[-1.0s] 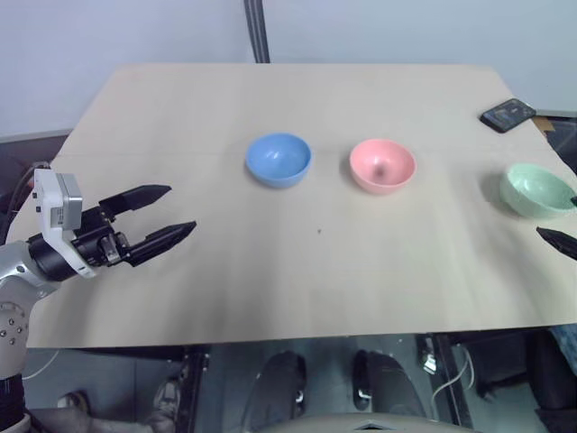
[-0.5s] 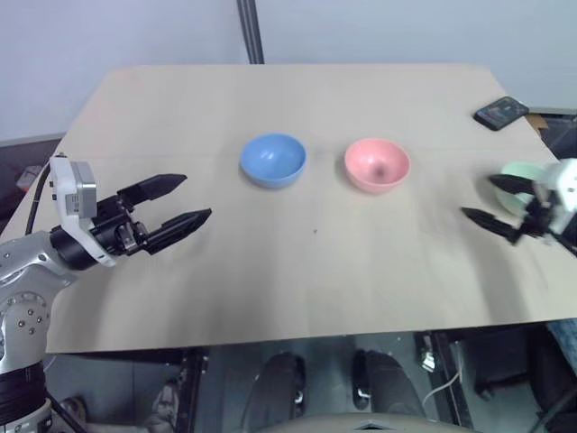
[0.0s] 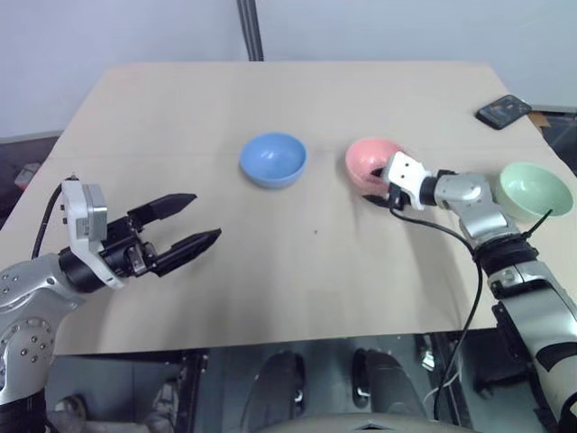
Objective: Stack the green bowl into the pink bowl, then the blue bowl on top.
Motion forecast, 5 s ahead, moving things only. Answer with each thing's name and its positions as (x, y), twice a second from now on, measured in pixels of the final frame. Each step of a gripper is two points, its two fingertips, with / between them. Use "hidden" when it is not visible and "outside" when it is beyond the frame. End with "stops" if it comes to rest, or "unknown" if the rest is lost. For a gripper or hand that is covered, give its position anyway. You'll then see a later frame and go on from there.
pink bowl: (377, 165) (351, 194) (334, 218) (331, 226) (326, 226) (325, 226) (332, 225) (334, 224) (332, 224) stops
green bowl: (534, 191) (530, 190) (534, 192) (535, 193) (532, 188) (425, 152) (330, 211) (334, 217) (333, 217) stops
blue bowl: (273, 160) (270, 160) (274, 160) (274, 160) (270, 161) (267, 161) (277, 159) (279, 159) (264, 150) (313, 156) (335, 187)
left gripper: (197, 196)/(222, 230) (200, 196)/(220, 236) (225, 189)/(239, 233) (274, 181)/(279, 227) (274, 191)/(280, 236) (263, 198)/(273, 237) (239, 192)/(258, 222) (219, 139)/(245, 177) (255, 163)/(262, 181) (302, 186)/(307, 198) (314, 191)/(316, 211)
right gripper: (371, 172)/(362, 196) (353, 212)/(346, 227) (347, 214)/(342, 248) (499, 166)/(464, 183) (507, 180)/(497, 189) (411, 170)/(393, 179) (321, 227)/(320, 244) (383, 161)/(363, 201) (403, 160)/(378, 195) (443, 178)/(414, 207) (454, 188)/(425, 216)

